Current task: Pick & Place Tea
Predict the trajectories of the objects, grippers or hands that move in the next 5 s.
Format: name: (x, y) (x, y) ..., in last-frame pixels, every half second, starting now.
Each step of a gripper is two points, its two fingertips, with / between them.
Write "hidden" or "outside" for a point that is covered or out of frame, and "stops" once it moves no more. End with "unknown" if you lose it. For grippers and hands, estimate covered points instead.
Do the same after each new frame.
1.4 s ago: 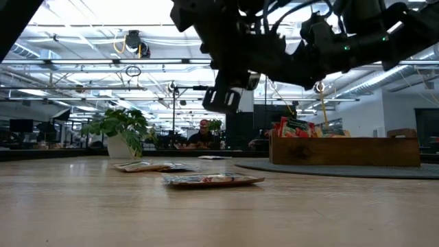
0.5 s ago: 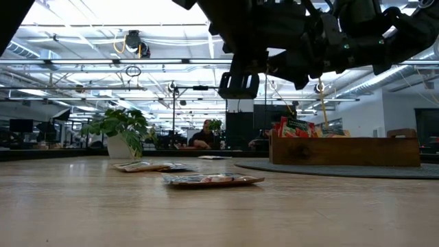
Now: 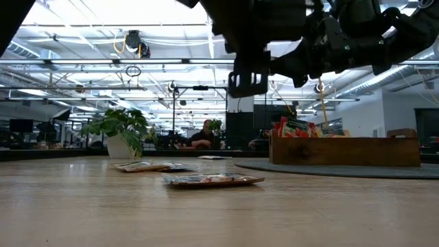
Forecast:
brown tea packet: (264, 66) (295, 74) (325, 81) (360, 94) (390, 111) (387, 118) (386, 127) (380, 135) (378, 139) (375, 143) (374, 144)
robot's left gripper: (264, 62)/(264, 68) (241, 8)/(256, 37) (208, 27)/(225, 40) (192, 43)/(211, 60) (194, 29)/(205, 34) outside outside outside outside (194, 38)/(191, 29) (199, 104)/(209, 105)
robot's right gripper: (265, 67)/(265, 67) (265, 70)/(265, 70) (304, 72)/(304, 72) (371, 86)/(371, 86) (387, 102)/(387, 102) (388, 109)/(388, 109) (379, 120)/(379, 120) (373, 127)/(372, 127) (369, 119)/(366, 118) (305, 54)/(305, 60) (300, 53)/(298, 58)

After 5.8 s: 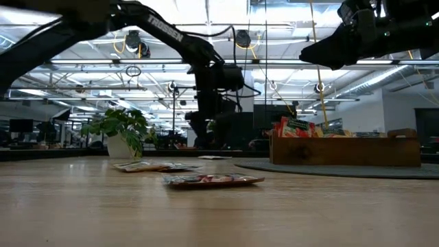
robot's left gripper: (206, 144)/(221, 147) (212, 143)/(220, 145) (210, 146)/(211, 146) (241, 135)/(241, 135) (219, 136)/(219, 136) (201, 150)/(201, 150) (196, 157)/(196, 157) (204, 150)/(204, 150) (209, 159)/(209, 159) (187, 152)/(187, 152) (216, 150)/(216, 150)
robot's right gripper: (300, 52)/(298, 56) (300, 52)/(298, 56) (300, 51)/(298, 56) (300, 47)/(298, 52) (300, 43)/(298, 49) (300, 41)/(298, 47) stops

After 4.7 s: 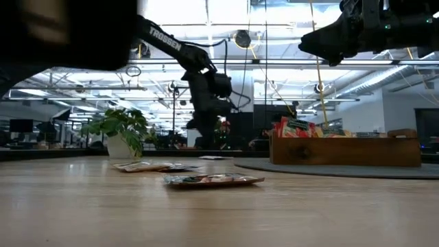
brown tea packet: (215, 158) (216, 158) (185, 158) stops
robot's left gripper: (209, 144)/(209, 144) (216, 157)/(216, 157) (186, 157)/(186, 157) (179, 154)/(179, 154) (171, 146)/(171, 150) (192, 123)/(185, 121) (185, 143)/(170, 141) (185, 154)/(170, 155) (184, 155)/(173, 155) (190, 153)/(183, 149) (181, 151)/(178, 152)
robot's right gripper: (300, 39)/(298, 45) (300, 37)/(298, 44) (300, 37)/(298, 43) (300, 42)/(298, 47) (300, 43)/(298, 49) (300, 44)/(298, 50) (301, 51)/(299, 55) (301, 46)/(298, 51) stops

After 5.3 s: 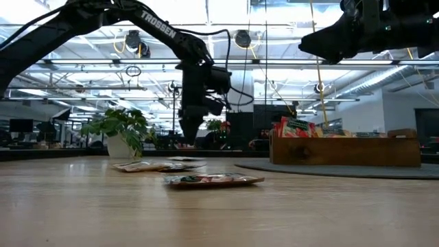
brown tea packet: (185, 158) (185, 158) (185, 158) (183, 158) (182, 158) (169, 160) (154, 162) (151, 163) stops
robot's left gripper: (188, 144)/(190, 145) (187, 149)/(187, 149) (173, 166)/(173, 166) (199, 147)/(199, 147) (195, 156)/(195, 156) (178, 165)/(178, 165) (163, 159)/(163, 159) (162, 120)/(161, 121) (152, 141)/(132, 150) (155, 151)/(126, 151) (175, 159)/(145, 159)
robot's right gripper: (300, 40)/(298, 45) (300, 39)/(298, 44) (300, 36)/(298, 42) (300, 36)/(298, 42) (301, 32)/(298, 39) (301, 32)/(298, 38) (301, 32)/(298, 38) (301, 33)/(298, 38) (305, 25)/(300, 33) stops

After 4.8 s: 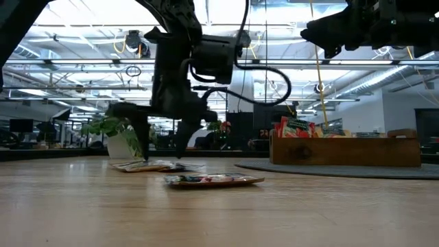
brown tea packet: (151, 163) (147, 163) (144, 163) (144, 162) (145, 161) (154, 162) (158, 162) (155, 161) (155, 159) (182, 123) (226, 63)
robot's left gripper: (172, 158)/(141, 158) (174, 159)/(143, 159) (152, 166)/(121, 164) (146, 175)/(123, 172) (153, 177)/(152, 177) (173, 152)/(162, 154) (160, 155)/(129, 153) (159, 168)/(132, 169) (161, 181)/(143, 183) (168, 173)/(167, 173) (235, 62)/(235, 63)

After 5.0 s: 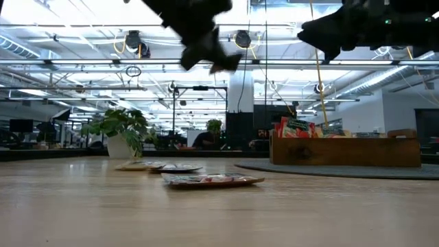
brown tea packet: (224, 62) (248, 64) (250, 60) (250, 57) (249, 56) (249, 55) (269, 56) (306, 66) (334, 90) (361, 115) (380, 132)
robot's left gripper: (231, 67)/(231, 68) (255, 71)/(255, 71) (256, 52)/(256, 53) (259, 51)/(259, 51) (257, 51)/(257, 51) (250, 38)/(252, 46) (201, 1)/(217, 11) (190, 20)/(205, 31) (197, 28)/(211, 37) (197, 30)/(211, 39) (196, 34)/(209, 43)
robot's right gripper: (301, 25)/(297, 33) (282, 46)/(280, 53) (276, 49)/(275, 62) (261, 40)/(259, 53) (257, 47)/(257, 52) (257, 47)/(257, 47) (269, 51)/(269, 51) (325, 63)/(325, 63) (399, 92)/(399, 92) (396, 116)/(396, 116) (390, 125)/(389, 125)

